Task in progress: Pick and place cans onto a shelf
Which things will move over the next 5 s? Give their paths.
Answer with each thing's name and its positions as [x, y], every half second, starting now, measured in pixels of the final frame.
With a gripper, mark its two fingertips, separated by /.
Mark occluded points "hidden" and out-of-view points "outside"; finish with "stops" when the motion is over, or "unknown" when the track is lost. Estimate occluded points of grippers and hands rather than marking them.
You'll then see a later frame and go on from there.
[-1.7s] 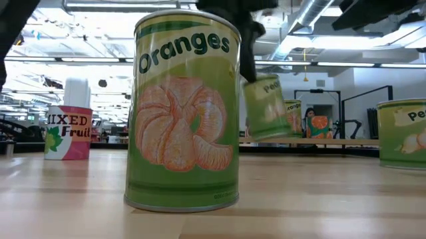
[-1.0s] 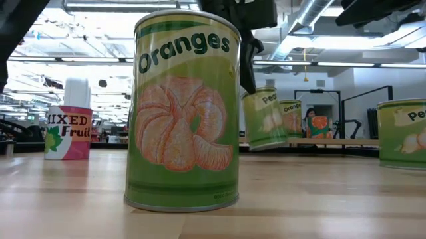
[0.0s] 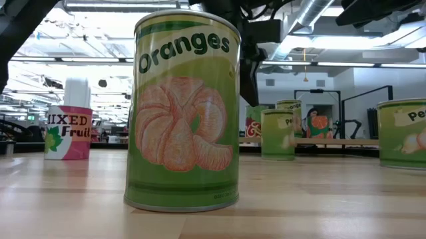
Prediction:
green pears can: [278, 135] [278, 135] [279, 135] [279, 135] [280, 134] [283, 130] [333, 96] [363, 105] [355, 111] [353, 113] [351, 114]
robot's left gripper: [254, 104]/[253, 105] [243, 66]/[243, 66] [181, 34]/[181, 34] [166, 42]/[166, 42] [166, 45]/[166, 45] stops
robot's right gripper: [342, 19]/[341, 19] [327, 37]/[326, 37] [291, 54]/[290, 55] [291, 95]/[287, 94] [288, 118]/[284, 115] [286, 106]/[286, 106] [333, 71]/[333, 71] [358, 85]/[359, 85] [347, 92]/[347, 92] [346, 93]/[346, 93] [345, 97]/[345, 97]

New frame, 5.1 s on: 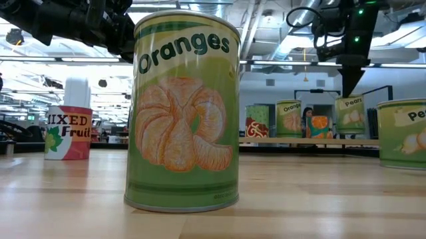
green pears can: [409, 134] [409, 134] [409, 134] [409, 134] [409, 134] [409, 134] [409, 134] [409, 134] [406, 134] [403, 131] [363, 101]
robot's right gripper: [344, 97]/[344, 97] [344, 98]/[344, 98] [345, 99]/[345, 99] [345, 99]/[345, 99] [344, 99]/[345, 99] [345, 95]/[345, 95] [355, 65]/[355, 65] [421, 83]/[416, 84] [416, 103]/[408, 99] [406, 102]/[405, 101] [339, 42]/[339, 42]

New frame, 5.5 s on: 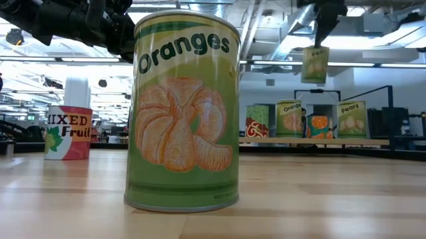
green pears can: [315, 65] [320, 93] [328, 113] [331, 118] [332, 121] stops
robot's left gripper: [165, 47]/[165, 47] [165, 47]/[165, 47] [165, 48]/[165, 48] [165, 48]/[165, 48] [165, 48]/[165, 48] [165, 47]/[165, 47] [165, 47]/[165, 47] [165, 47]/[165, 47] [165, 47]/[165, 47] [164, 50]/[164, 50] [126, 33]/[126, 33]
robot's right gripper: [317, 47]/[317, 47] [317, 81]/[317, 81] [326, 99]/[326, 99] [329, 101]/[329, 101] [332, 109]/[332, 109] [333, 108]/[333, 108] [334, 108]/[334, 107] [334, 106]/[334, 106] [332, 93]/[331, 93] [299, 60]/[299, 60] [285, 34]/[285, 34]

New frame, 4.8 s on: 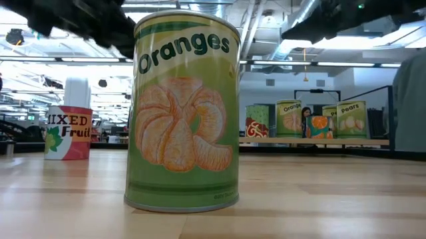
small blue and pink can: hidden hidden hidden hidden hidden hidden hidden hidden [241, 122] [252, 142] [252, 145]
robot's left gripper: [155, 40]/[155, 40] [16, 38]/[15, 38] outside outside outside outside outside [177, 73]/[177, 73] [236, 115]/[236, 115] [243, 129]/[244, 129] [256, 89]/[257, 87]
robot's right gripper: [283, 35]/[283, 35] [287, 39]/[287, 39] [280, 47]/[280, 47] [280, 47]/[280, 47] [280, 47]/[280, 47] [281, 48]/[280, 48] [281, 48]/[280, 48] [285, 54]/[284, 54] [306, 42]/[306, 43] [312, 37]/[311, 38] [314, 40]/[313, 41]

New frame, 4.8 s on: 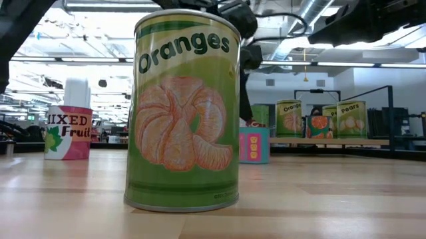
small blue and pink can: [252, 145] [252, 145] [252, 145] [252, 145] [241, 145] [234, 144] [234, 144] [232, 144] [239, 140] [274, 138] [296, 134]
robot's left gripper: [247, 119]/[248, 118] [245, 61]/[245, 60] [173, 40]/[173, 39] [159, 47]/[159, 46] [158, 49]/[158, 49] [157, 54]/[157, 53] stops
robot's right gripper: [312, 38]/[312, 38] [308, 41]/[305, 43] [272, 68]/[267, 70] [261, 119]/[256, 116] [263, 131]/[259, 129] [284, 144]/[281, 143] [255, 130]/[262, 135] [237, 142]/[245, 146] [236, 137]/[237, 138] [296, 113]/[296, 113] [319, 137]/[318, 136]

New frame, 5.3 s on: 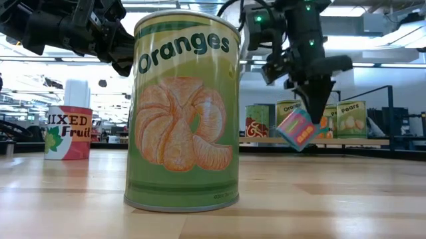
small blue and pink can: [298, 129] [309, 136] [320, 143] [325, 146] [325, 146] [320, 133] [310, 101] [304, 78] [300, 92] [299, 110] [302, 117]
robot's right gripper: [322, 121]/[321, 121] [350, 125]/[349, 125] [336, 117]/[329, 117] [306, 81]/[305, 82] [328, 103]/[325, 104] [335, 140]/[329, 137] [323, 111]/[322, 111] [291, 44]/[291, 44] [293, 88]/[293, 88] [293, 110]/[293, 110] [294, 110]/[294, 110]

